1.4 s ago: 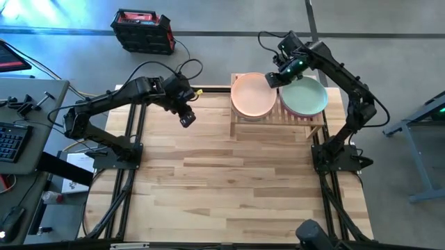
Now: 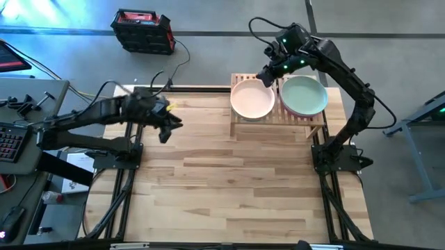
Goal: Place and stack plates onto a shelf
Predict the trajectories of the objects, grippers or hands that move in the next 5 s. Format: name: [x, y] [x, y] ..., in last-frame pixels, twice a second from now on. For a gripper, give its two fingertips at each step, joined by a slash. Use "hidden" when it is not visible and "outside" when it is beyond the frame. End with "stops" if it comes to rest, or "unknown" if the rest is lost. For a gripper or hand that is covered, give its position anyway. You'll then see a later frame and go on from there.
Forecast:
robot's left gripper: [182, 120]/[183, 123] [174, 137]/[174, 141] [168, 142]/[167, 146] [171, 149]/[170, 153] [175, 150]/[174, 153] stops
robot's right gripper: [257, 78]/[259, 76] [252, 73]/[254, 72] [246, 77]/[248, 76] [241, 84]/[242, 83] [237, 88]/[239, 87] [260, 93]/[261, 91] [278, 101]/[279, 97] [284, 122]/[284, 118] [285, 136]/[285, 133] [289, 140]/[289, 137] [284, 145]/[284, 142]

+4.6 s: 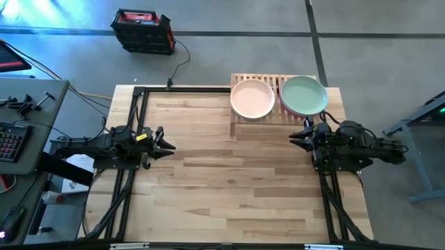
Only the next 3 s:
robot's right gripper: [290, 140]/[289, 137] [283, 146]/[282, 143] [280, 147]/[279, 145] stops

